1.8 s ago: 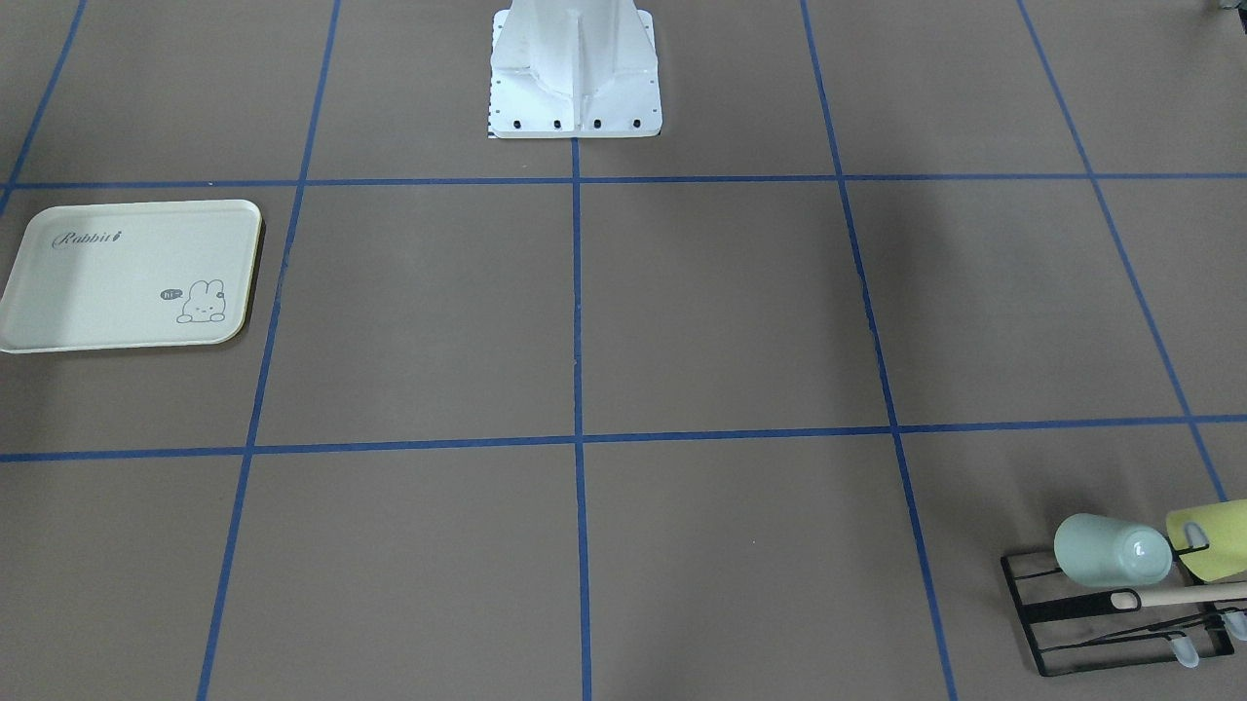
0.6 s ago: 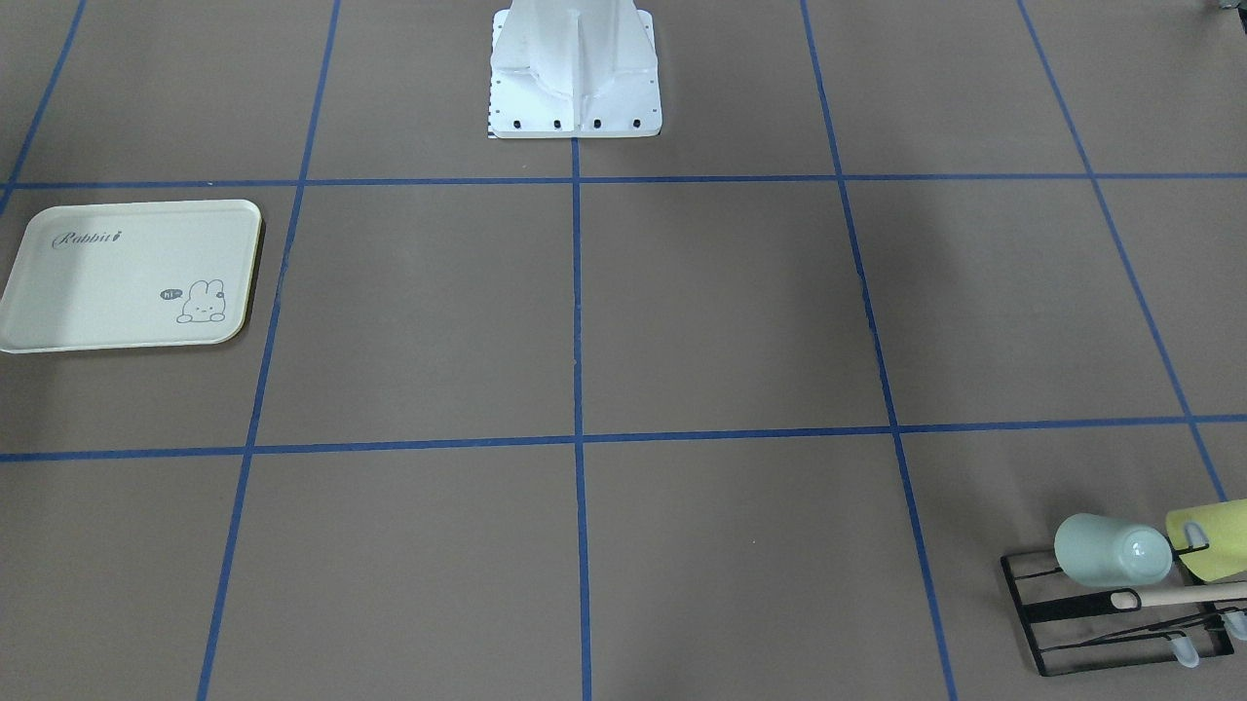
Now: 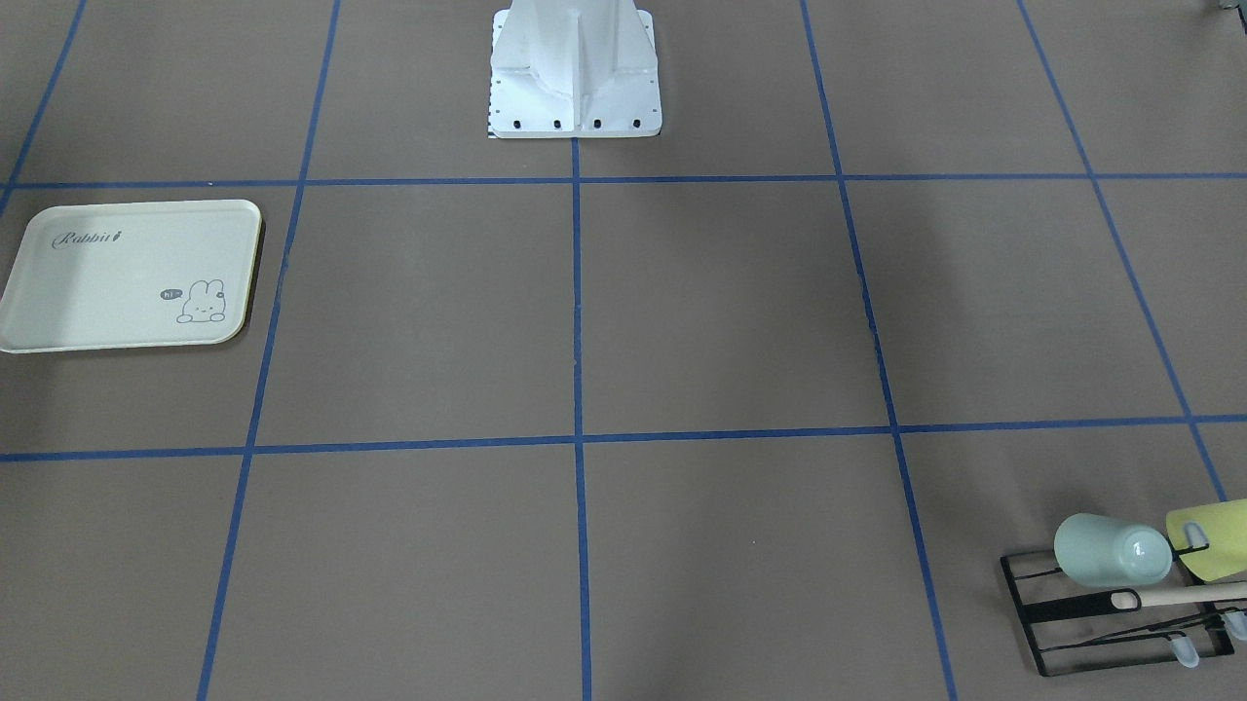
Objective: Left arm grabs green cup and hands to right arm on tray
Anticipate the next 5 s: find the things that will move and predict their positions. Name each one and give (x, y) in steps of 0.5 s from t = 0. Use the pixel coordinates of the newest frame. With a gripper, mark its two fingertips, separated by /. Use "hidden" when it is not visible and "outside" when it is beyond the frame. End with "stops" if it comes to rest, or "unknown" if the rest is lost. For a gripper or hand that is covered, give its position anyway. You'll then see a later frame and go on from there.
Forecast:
robot's left gripper: outside outside/(1154, 307) (1233, 395)/(1148, 398) (1195, 450)/(1114, 462) (1152, 493)/(1074, 506) (1159, 514)/(1080, 529) (1161, 529)/(1082, 544) (1158, 538)/(1079, 554) (1155, 543)/(1080, 558) (1149, 548)/(1087, 561) (1153, 553)/(1097, 565)

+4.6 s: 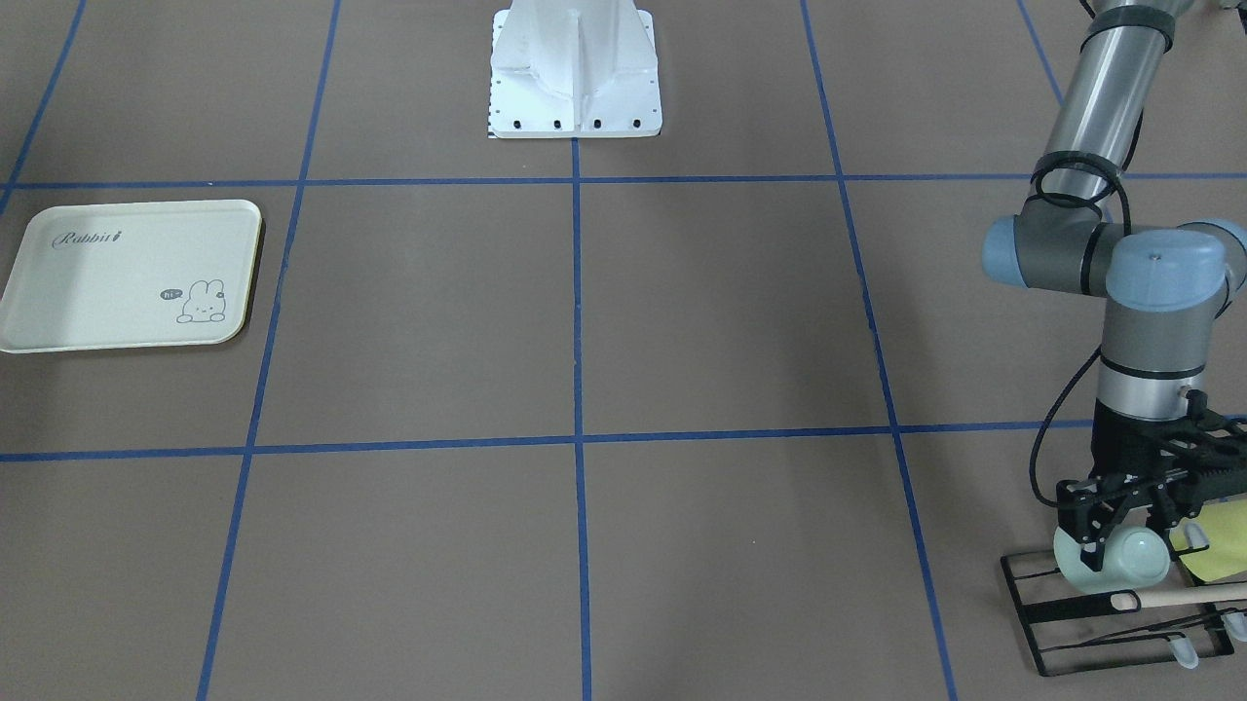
pale green cup: (1113, 555) (1133, 560) (1154, 565) (1181, 568) (1209, 571) (1214, 569) (1139, 554) (1016, 511) (871, 437) (766, 359) (697, 298)
robot's left gripper: (1145, 551)/(1089, 562) (1163, 556)/(1106, 568) (1203, 561)/(1142, 572) (1218, 550)/(1154, 560) outside/(1230, 565) outside (1236, 553)/(1201, 574) (1027, 496)/(1005, 512) (874, 418)/(865, 430) (782, 349)/(780, 359) (708, 284)/(709, 298)
robot's right gripper: outside outside outside outside outside outside outside outside (65, 379)/(19, 397) (228, 312)/(185, 353) (364, 253)/(320, 311)

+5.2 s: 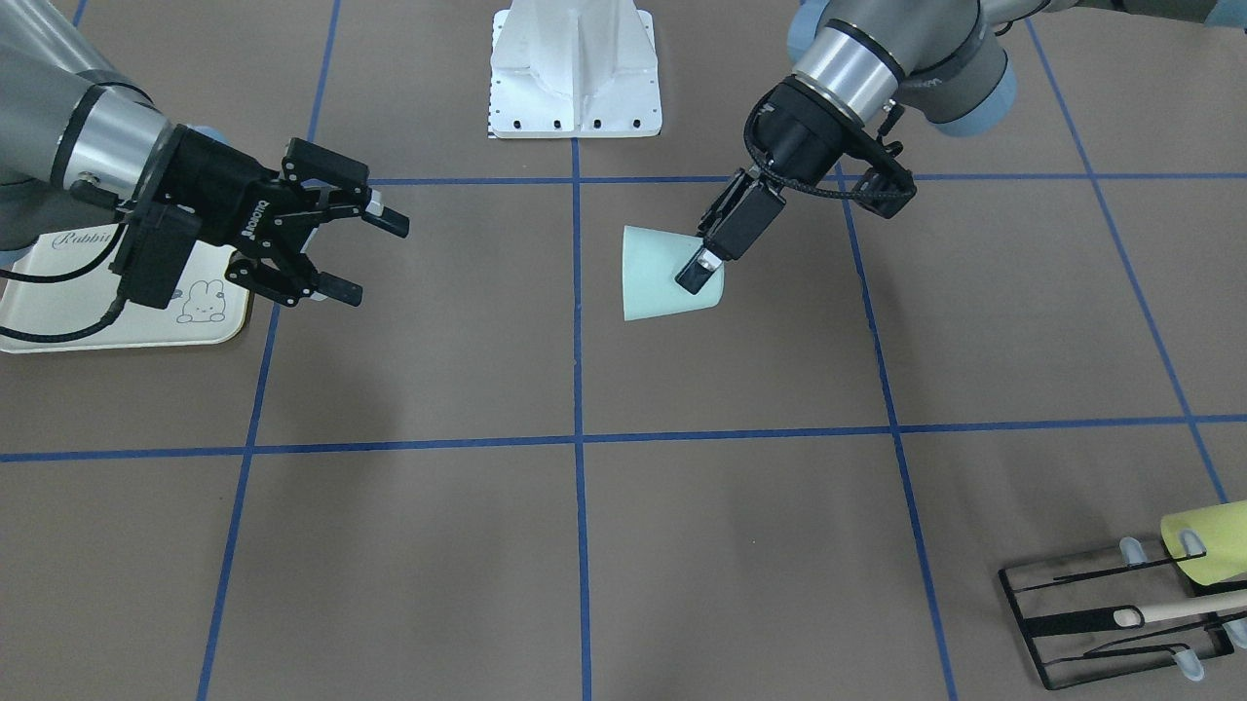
pale green cup: (670, 275) (639, 238) (608, 202) (584, 180) (562, 163) (545, 150) stops
robot's left gripper: (686, 270)/(688, 285) (654, 235)/(661, 251) (615, 192)/(620, 208) (593, 174)/(598, 191) (576, 159)/(580, 176) (562, 151)/(564, 169) (559, 150)/(560, 168) stops
robot's right gripper: (404, 233)/(361, 296) (455, 199)/(416, 271) (494, 170)/(461, 248) (496, 158)/(467, 237) (500, 156)/(472, 233) (504, 154)/(477, 230) (509, 163)/(487, 223) (515, 166)/(497, 216) (520, 174)/(507, 209) (519, 181)/(512, 200) (516, 188)/(514, 194)

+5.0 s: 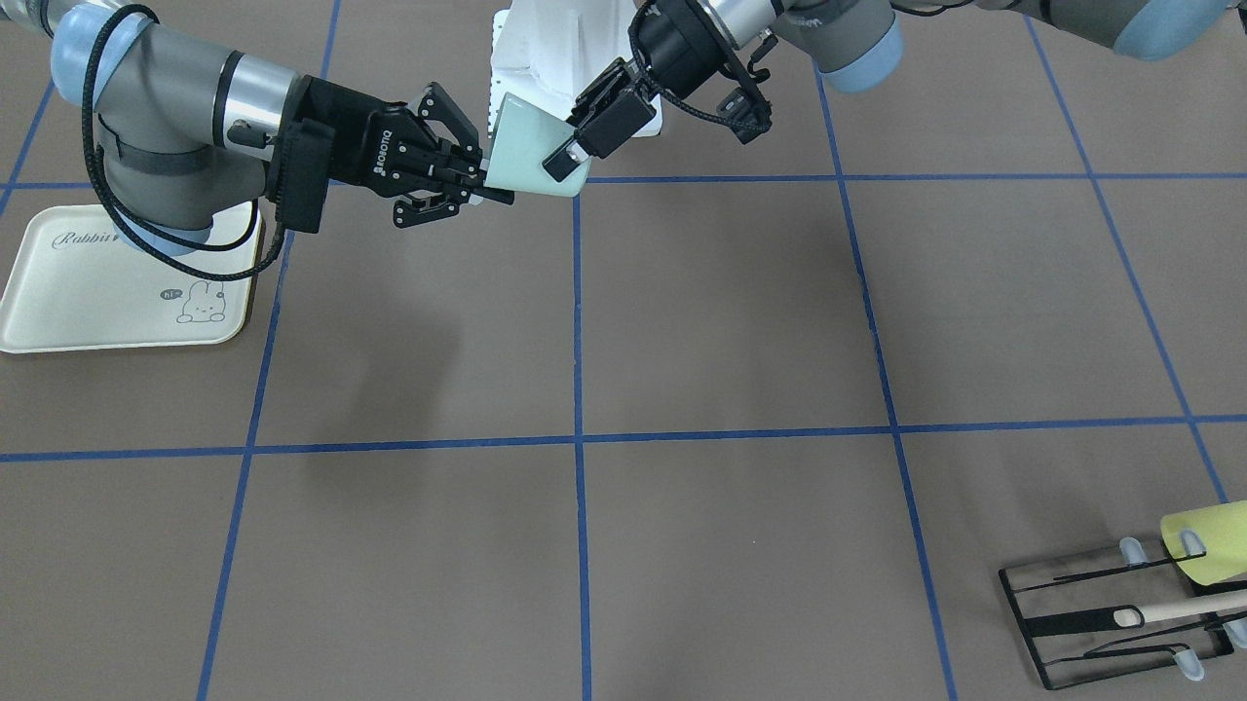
pale green cup: (536, 150) (529, 169) (519, 190) (397, 265) (254, 328) (157, 352) (105, 338) (53, 325) (65, 293) (77, 260) (89, 249)
robot's left gripper: (556, 153)/(555, 174) (563, 153)/(562, 180) (566, 157)/(565, 184) (571, 163)/(569, 188) (584, 175)/(574, 193) (600, 190)/(587, 206) (608, 196)/(596, 214) (609, 200)/(597, 219) (613, 204)/(600, 221) (632, 224)/(604, 234) (677, 253)/(629, 258)
robot's right gripper: (515, 190)/(514, 193) (511, 196)/(510, 199) (481, 226)/(480, 229) (393, 293)/(392, 296) (221, 364)/(219, 367) (106, 373)/(103, 376) (68, 359)/(65, 361) (11, 336)/(6, 338) outside (35, 268)/(31, 269) (60, 264)/(57, 266)

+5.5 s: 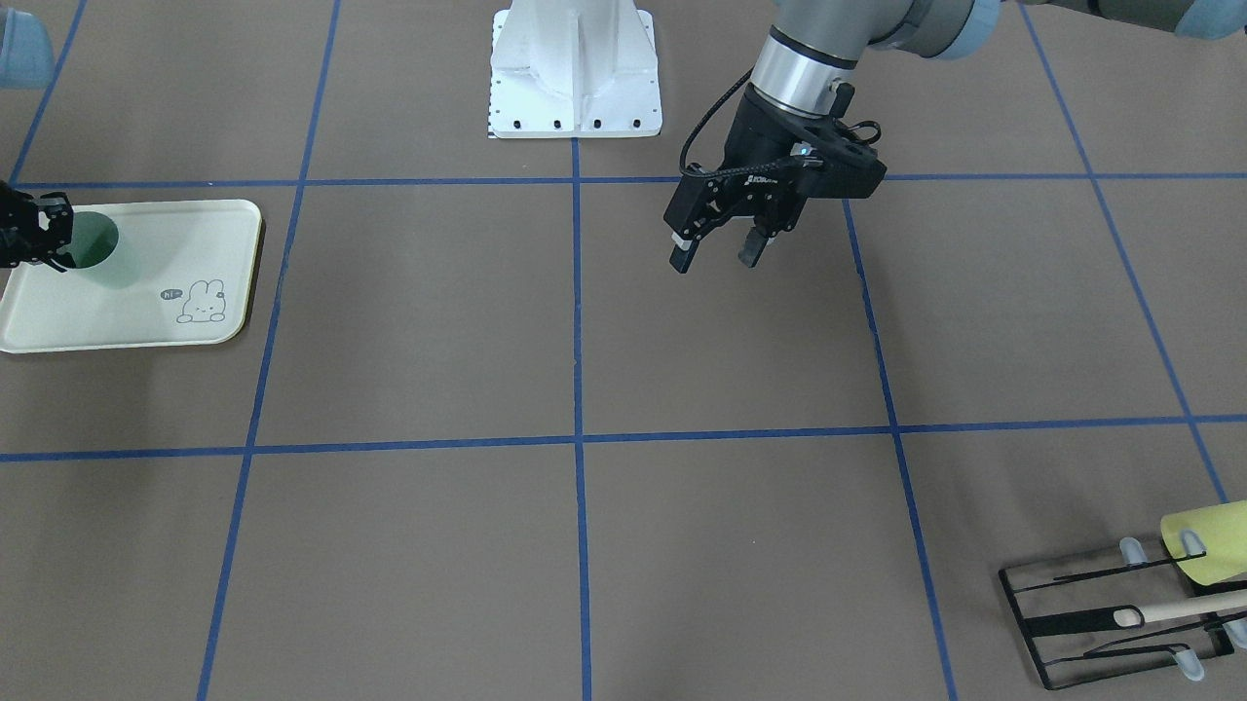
robot's left gripper: (743, 262)/(681, 266) (812, 267)/(744, 273) (917, 271)/(845, 278) (1044, 275)/(966, 281) (1169, 260)/(1085, 264) outside/(1216, 211) outside outside outside stops
robot's right gripper: (71, 265)/(68, 266) (86, 265)/(83, 267) (96, 265)/(87, 270) (94, 255)/(36, 281) (23, 261)/outside outside outside outside outside outside outside

